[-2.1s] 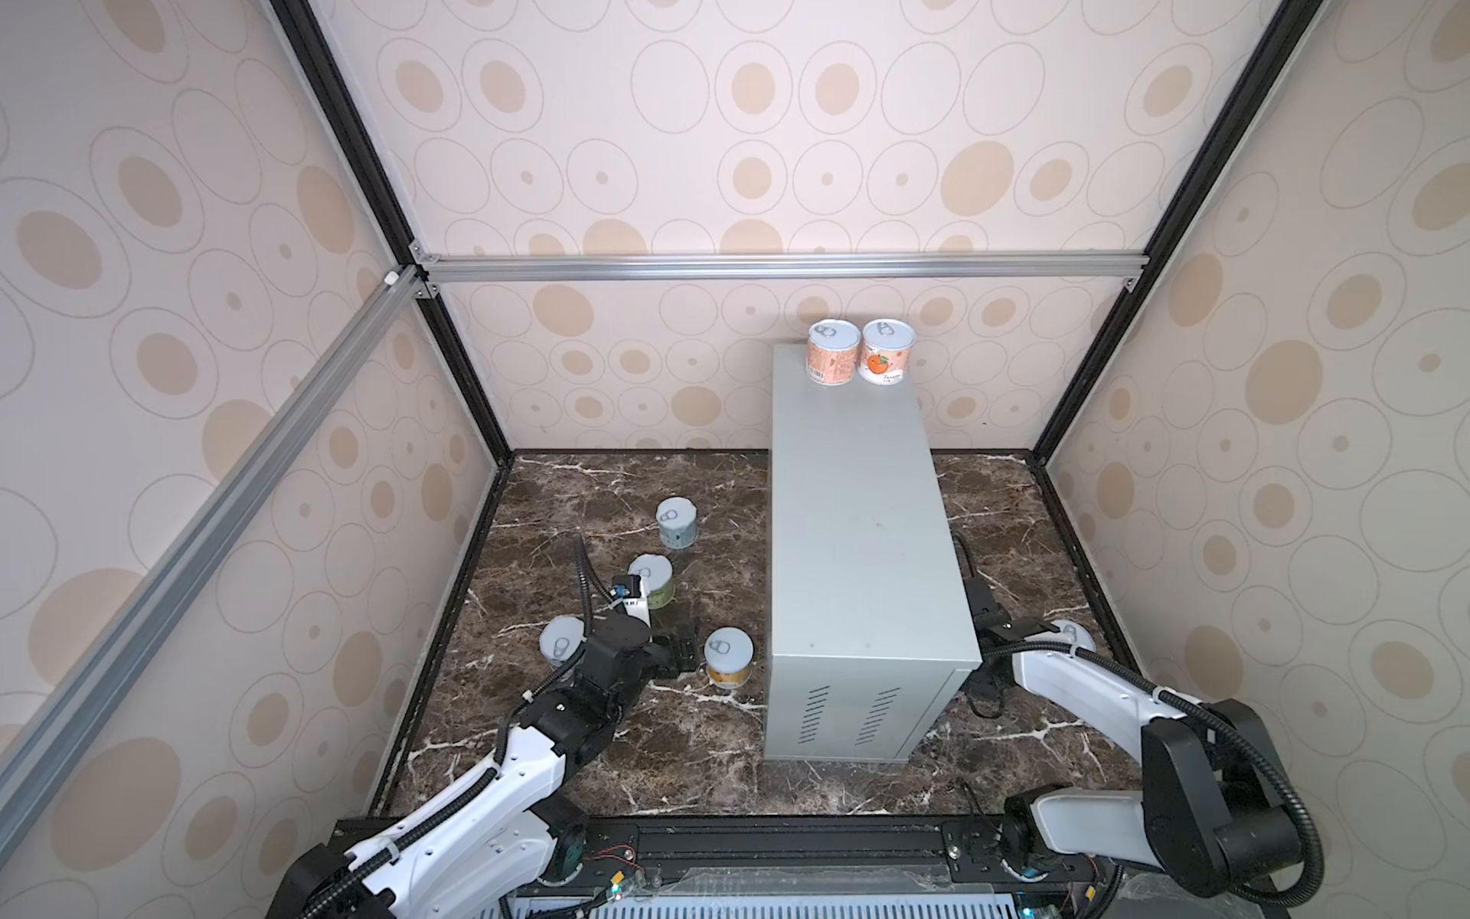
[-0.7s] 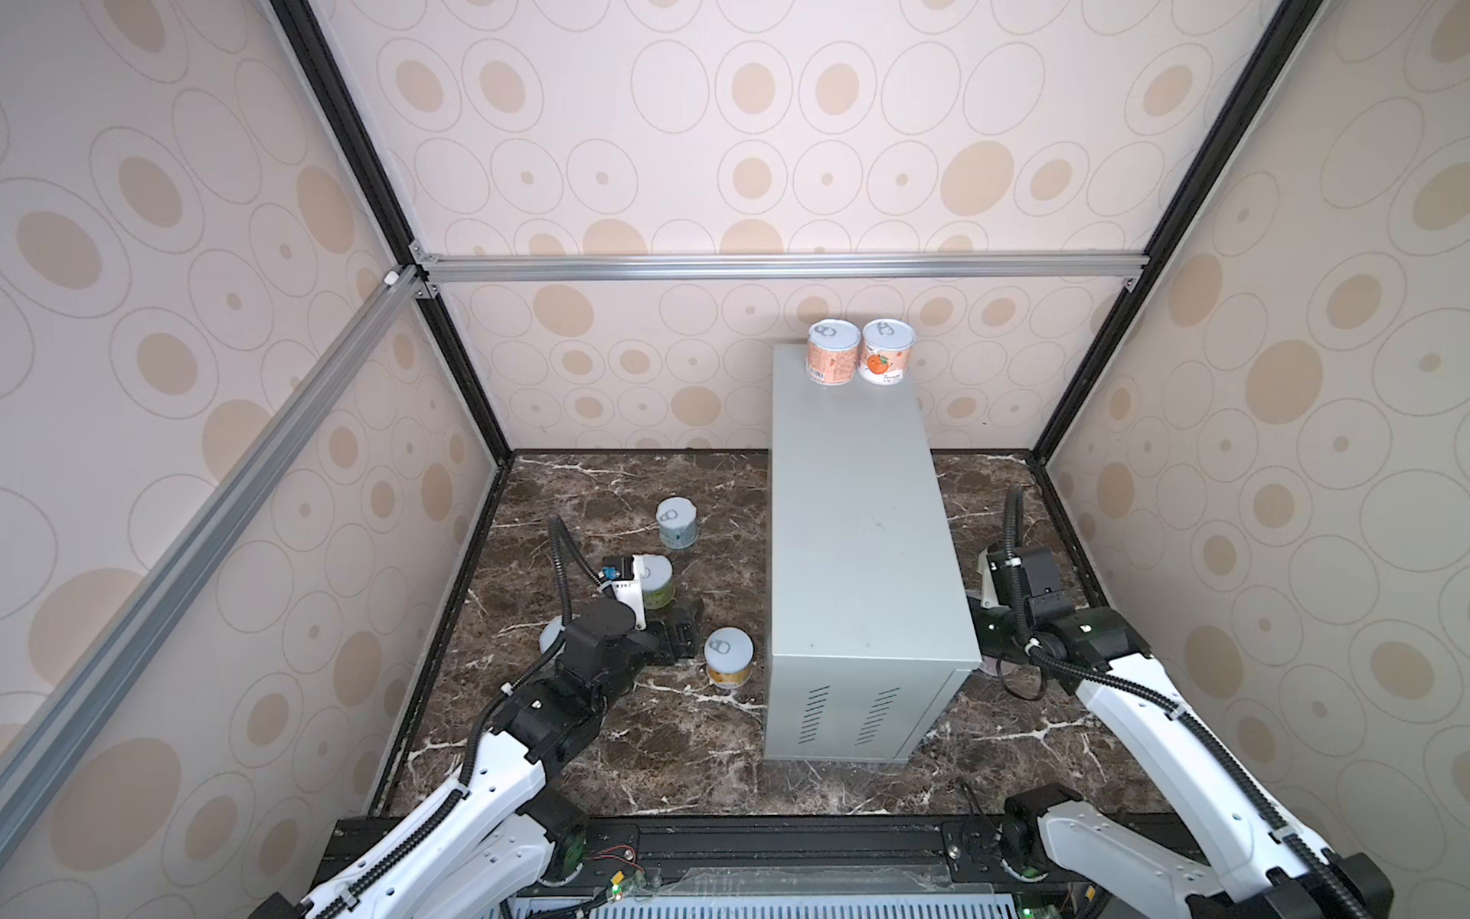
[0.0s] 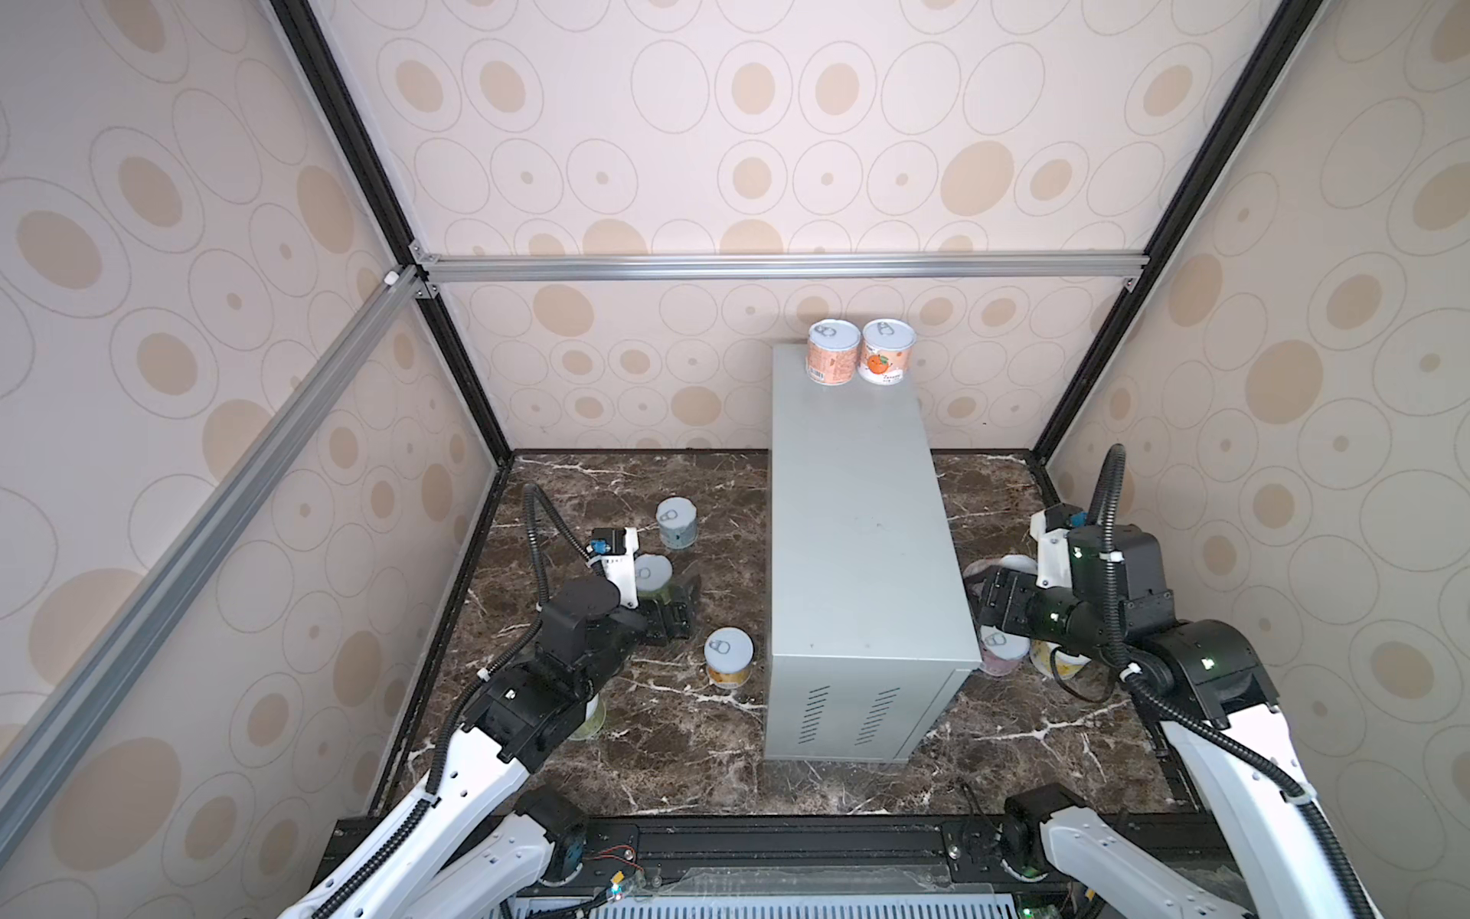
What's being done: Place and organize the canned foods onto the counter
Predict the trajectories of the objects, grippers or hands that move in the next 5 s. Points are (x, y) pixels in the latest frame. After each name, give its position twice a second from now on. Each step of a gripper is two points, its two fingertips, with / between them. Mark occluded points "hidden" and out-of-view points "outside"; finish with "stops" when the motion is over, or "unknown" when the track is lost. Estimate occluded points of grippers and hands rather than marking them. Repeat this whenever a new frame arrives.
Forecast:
pink can: (1004, 590) (999, 545) (981, 501) (944, 478) (914, 471) (910, 473) (915, 471) (912, 455) (906, 435) (901, 413) (894, 395)
robot's left gripper: (637, 578)/(696, 576) (634, 560)/(696, 562) (645, 554)/(707, 558) stops
robot's right gripper: (968, 583)/(1015, 594) (966, 539)/(1014, 547) (950, 505)/(997, 507) (915, 488)/(963, 480) (886, 486)/(934, 474) (873, 478)/(933, 463) (892, 478)/(955, 466) (897, 472)/(943, 467) (883, 448)/(926, 444) (884, 424)/(926, 422) (876, 404)/(915, 402)

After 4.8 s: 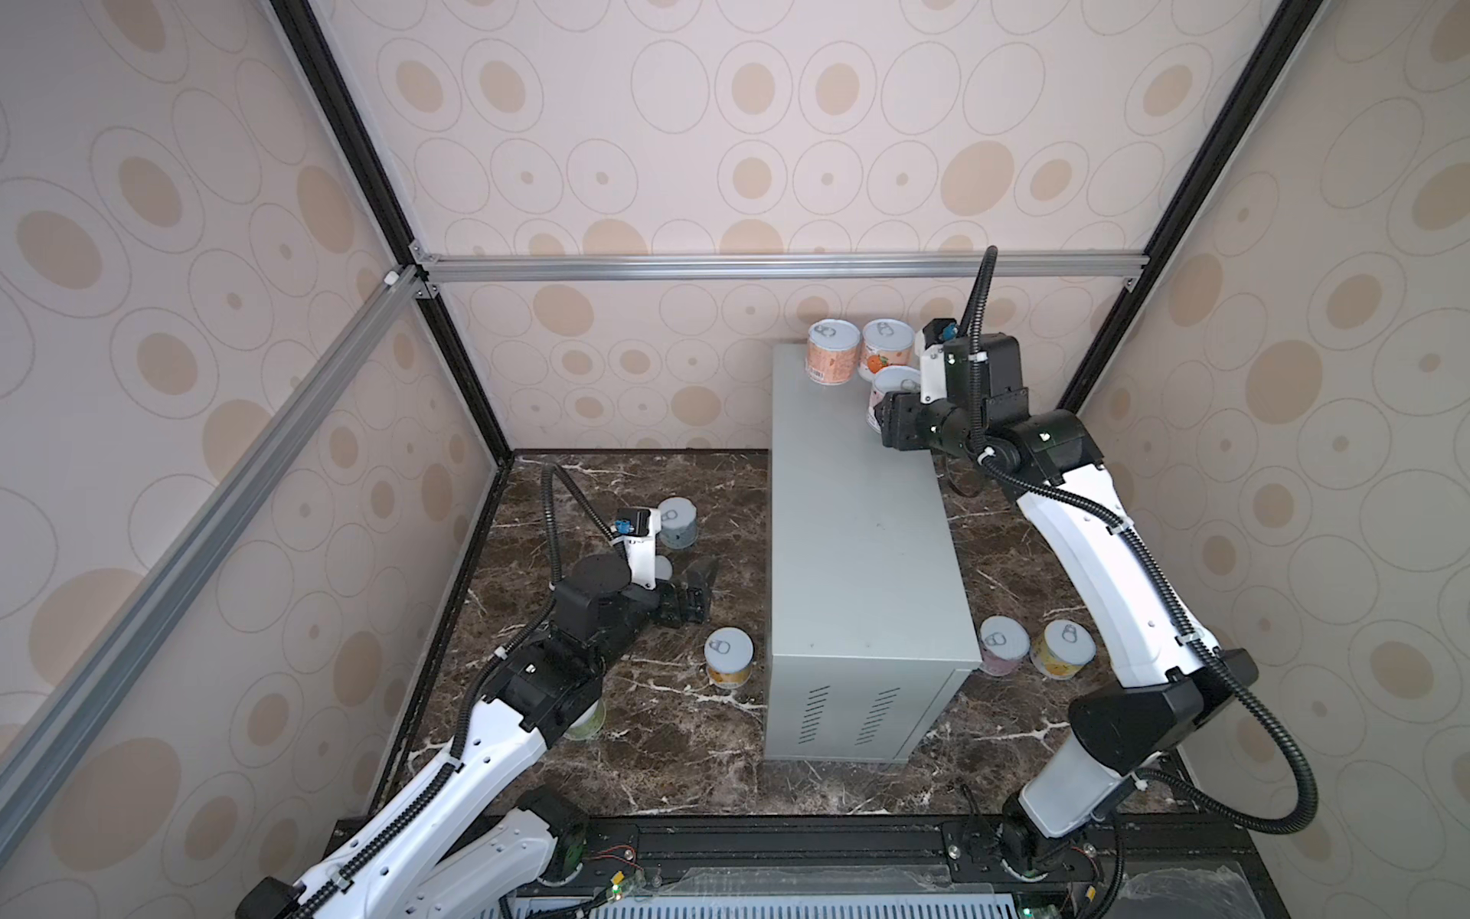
robot's left gripper: (655, 554)/(713, 560) (656, 553)/(712, 558) (656, 552)/(711, 556) (656, 552)/(710, 556) (651, 554)/(706, 556) (631, 550)/(690, 548) (614, 561)/(676, 558) (619, 571)/(680, 567) (621, 578)/(678, 572) (625, 588)/(679, 581) (627, 595)/(678, 587)
robot's right gripper: (879, 412)/(919, 410) (871, 397)/(910, 395) (872, 394)/(911, 392) (866, 404)/(912, 401) (863, 413)/(922, 410) (890, 415)/(952, 413) (941, 471)/(1005, 468) (983, 547)/(1051, 560) (953, 594)/(1009, 616) (926, 596)/(978, 616) (921, 594)/(972, 614)

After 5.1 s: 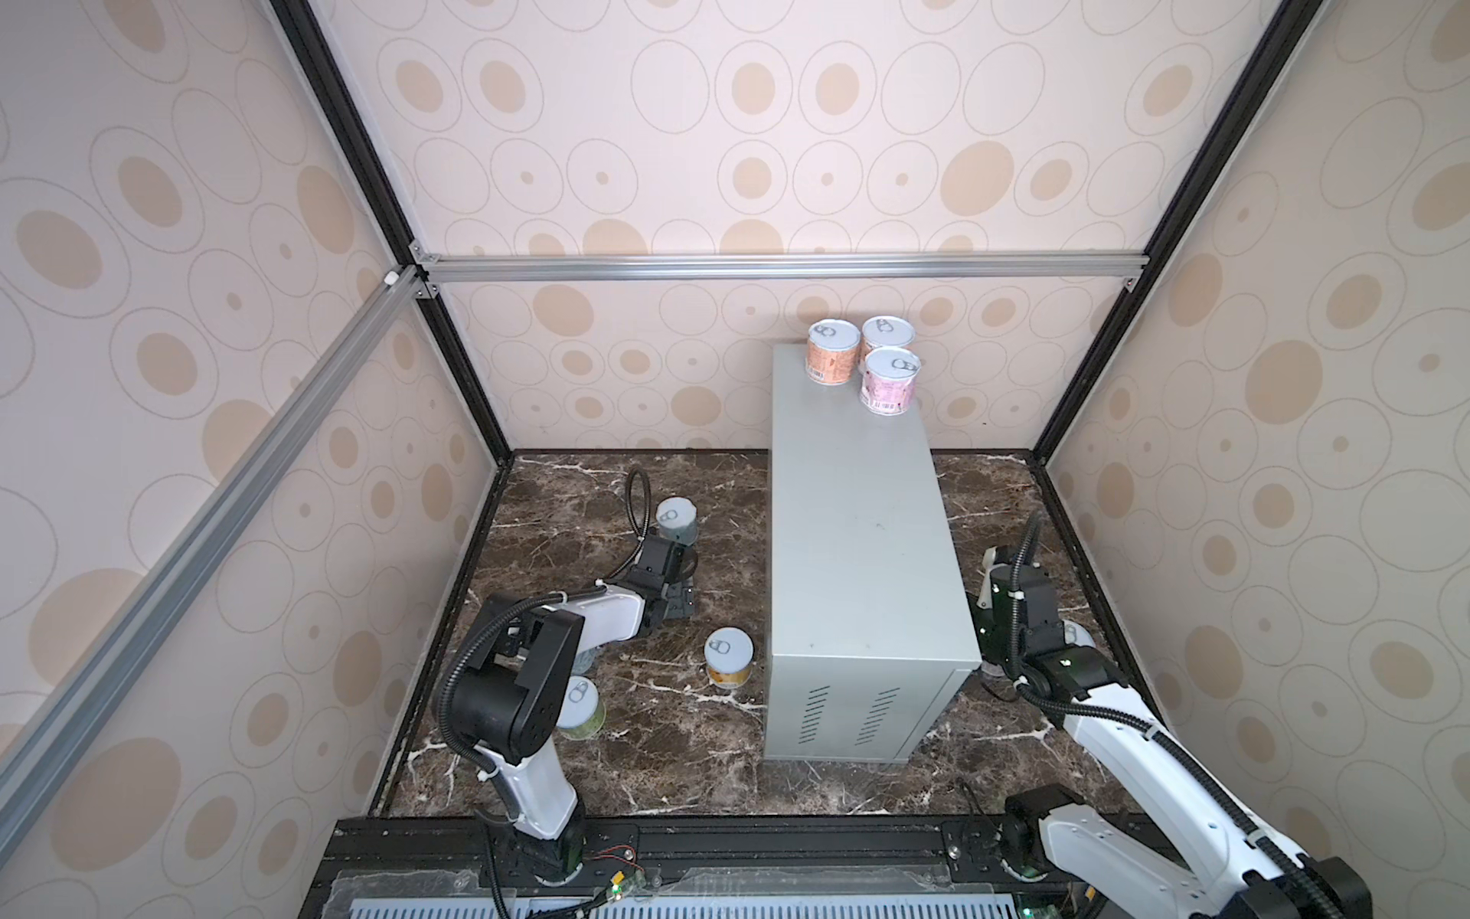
green can: hidden hidden hidden (655, 561) (651, 538) (693, 491) (744, 452) (791, 443) (825, 446) stops
robot's left gripper: (629, 596)/(679, 588) (638, 584)/(676, 578) (638, 578)/(676, 572) (633, 562)/(674, 555) (635, 548)/(678, 546) (664, 477)/(710, 481) (742, 446)/(789, 460) (772, 437)/(820, 456) (801, 437)/(850, 458) (797, 426)/(859, 453) (775, 451)/(832, 476)
robot's right gripper: (921, 594)/(971, 614) (920, 594)/(970, 614) (919, 594)/(970, 614) (924, 599)/(974, 618) (936, 600)/(988, 620) (945, 582)/(999, 602) stops

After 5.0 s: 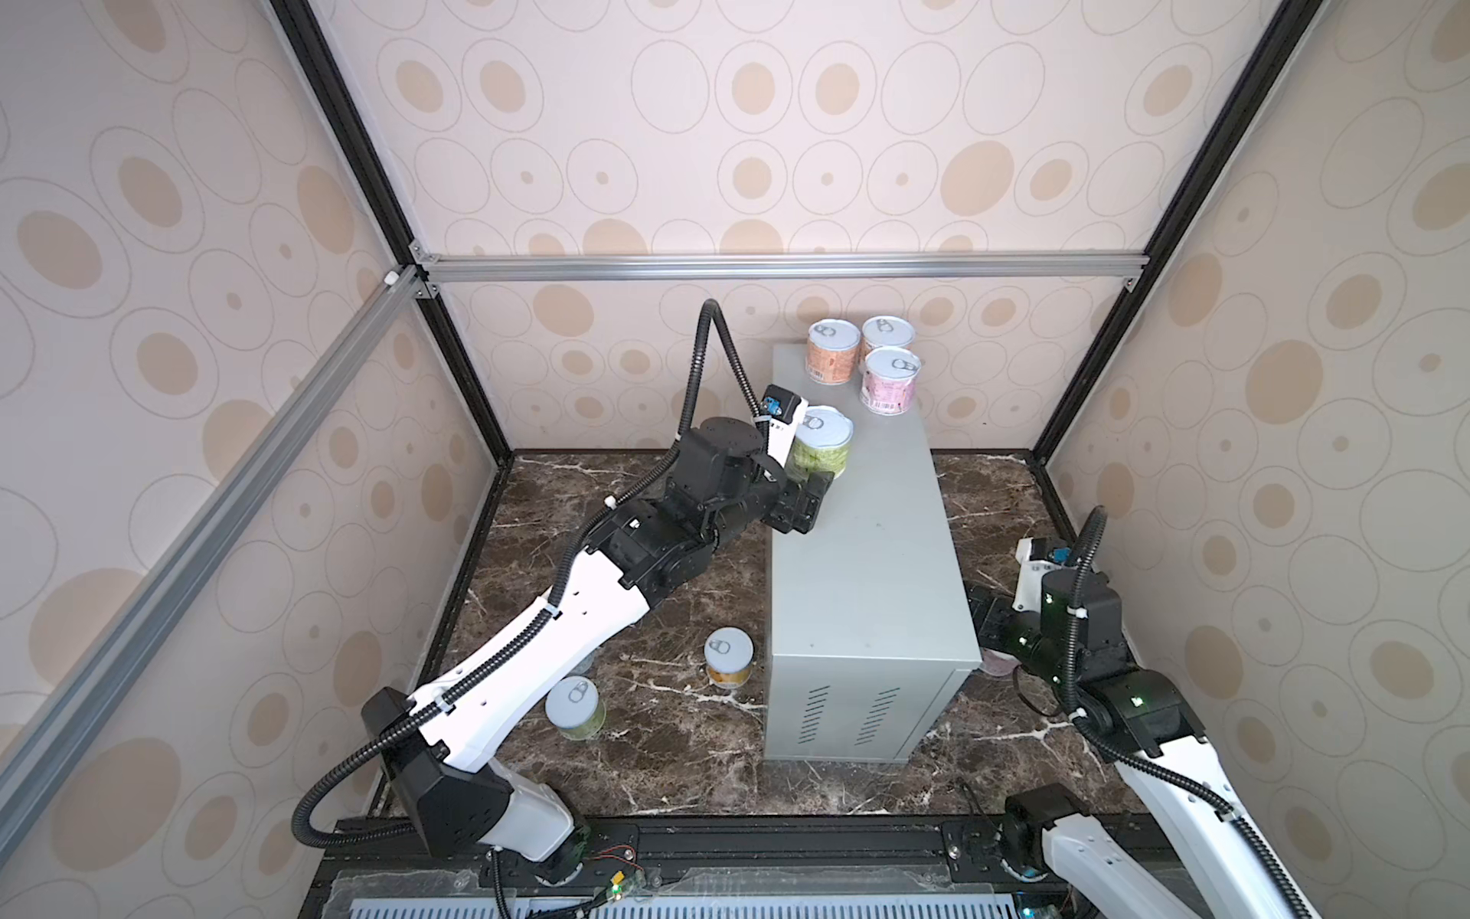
green can: (820, 441) (820, 434) (822, 421) (831, 400) (836, 383) stops
robot's left gripper: (775, 451)/(832, 475) (783, 450)/(829, 464) (795, 442)/(833, 451) (802, 418)/(837, 425) (807, 401)/(840, 408) (812, 398)/(844, 404) (805, 397)/(849, 407) (751, 407)/(812, 421) (668, 483)/(734, 493) (648, 578)/(704, 575) (655, 609)/(707, 603)
robot's right gripper: (946, 587)/(1000, 603) (946, 587)/(1000, 603) (944, 588)/(999, 604) (941, 589)/(997, 605) (941, 589)/(996, 604) (940, 590)/(996, 605) (942, 593)/(998, 609) (952, 603)/(1012, 620) (956, 615)/(1018, 634) (974, 634)/(1034, 661) (971, 637)/(1029, 664)

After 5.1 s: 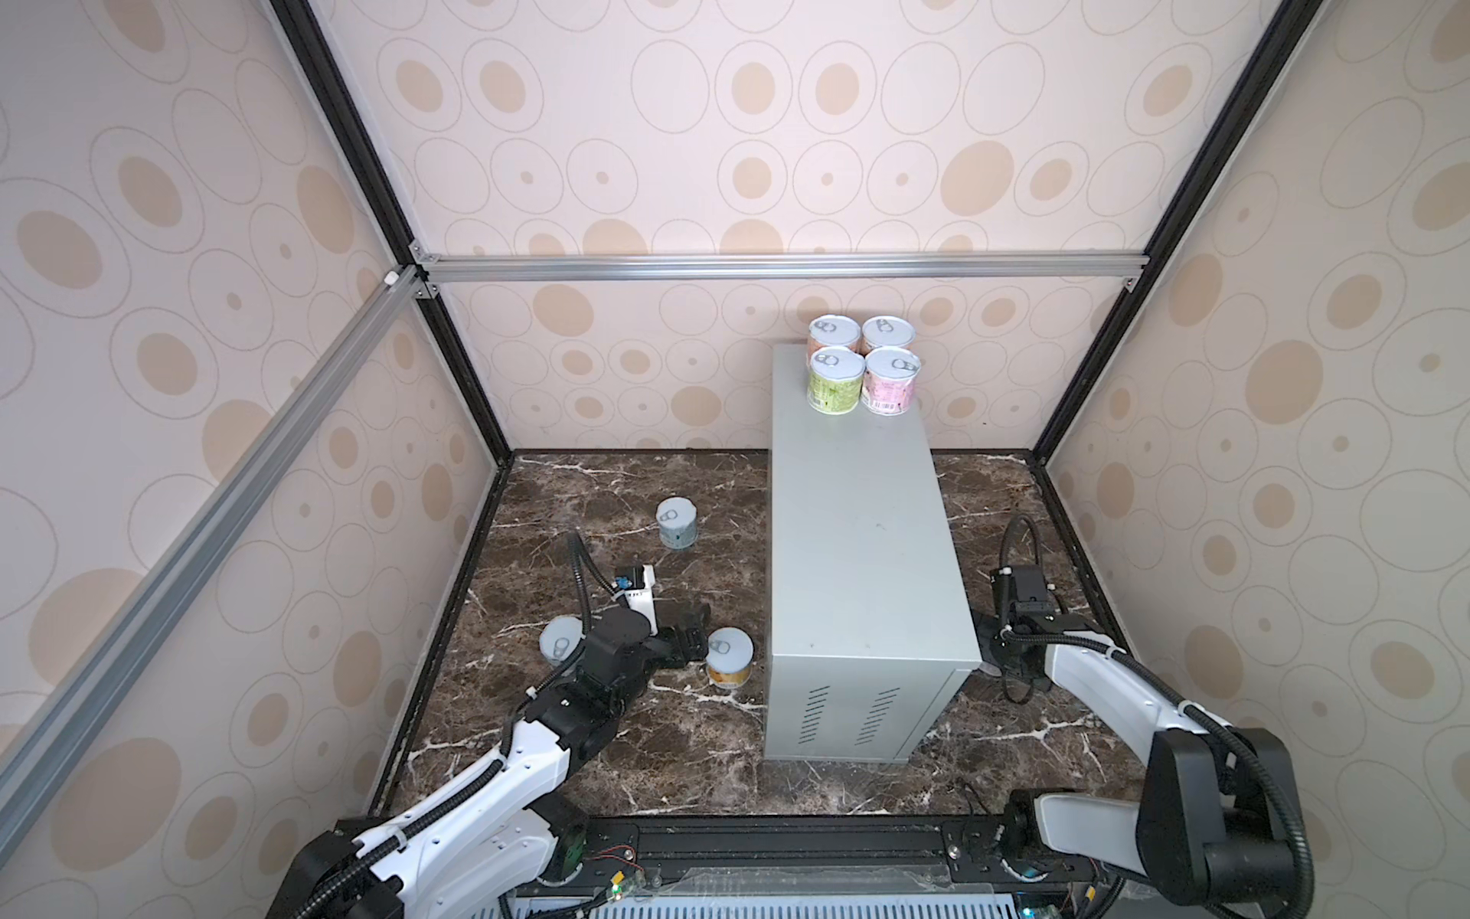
pink can: (999, 646) (998, 645) (997, 643) (997, 627) (999, 590) (1013, 561) (1002, 526) (956, 497) (927, 493) stops
robot's left gripper: (655, 611)/(707, 606) (657, 615)/(708, 609) (656, 610)/(707, 605) (656, 601)/(708, 596) (658, 579)/(710, 575) (659, 562)/(714, 562) stops
robot's right gripper: (971, 640)/(1028, 666) (973, 633)/(1019, 654) (970, 633)/(1012, 653) (968, 615)/(1010, 634) (980, 575)/(1024, 594) (996, 550)/(1042, 564) (982, 523)/(1029, 528) (938, 500)/(987, 491) (896, 495)/(944, 481) (885, 487)/(948, 468) (902, 512)/(968, 493)

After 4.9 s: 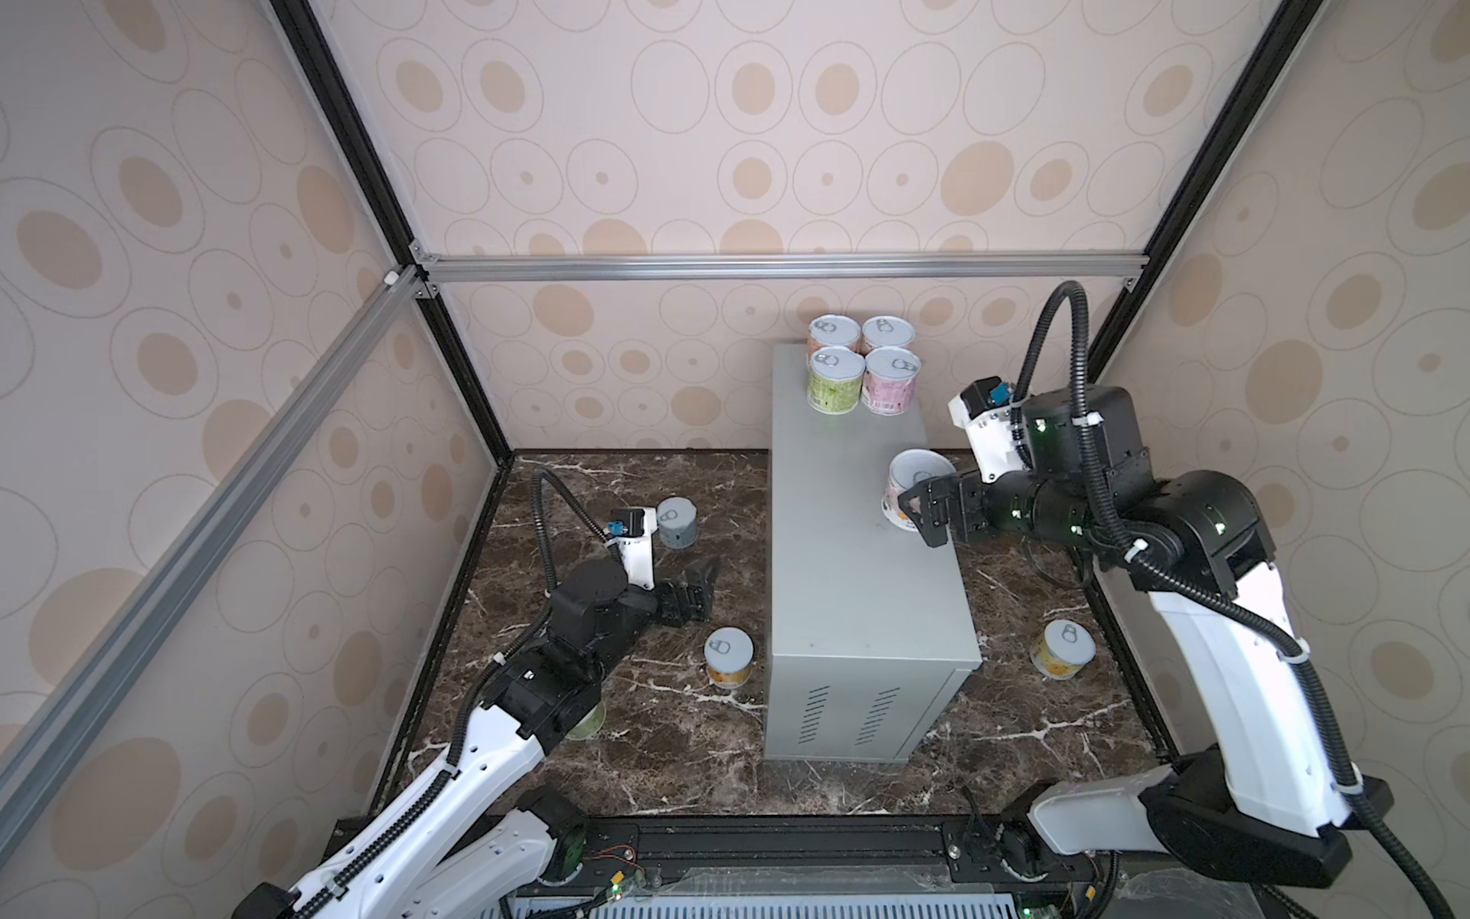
pink can: (919, 489) (916, 479) (912, 463) (906, 436) (907, 421) (904, 414) (903, 414) (893, 415) stops
robot's left gripper: (659, 553)/(716, 557) (655, 559)/(712, 563) (657, 579)/(712, 583) stops
robot's right gripper: (901, 500)/(967, 480) (898, 516)/(945, 507) (896, 495)/(936, 490) (895, 469)/(930, 467) (894, 456)/(927, 455) (886, 448)/(924, 447) (884, 447)/(923, 444) (874, 441)/(920, 437) stops

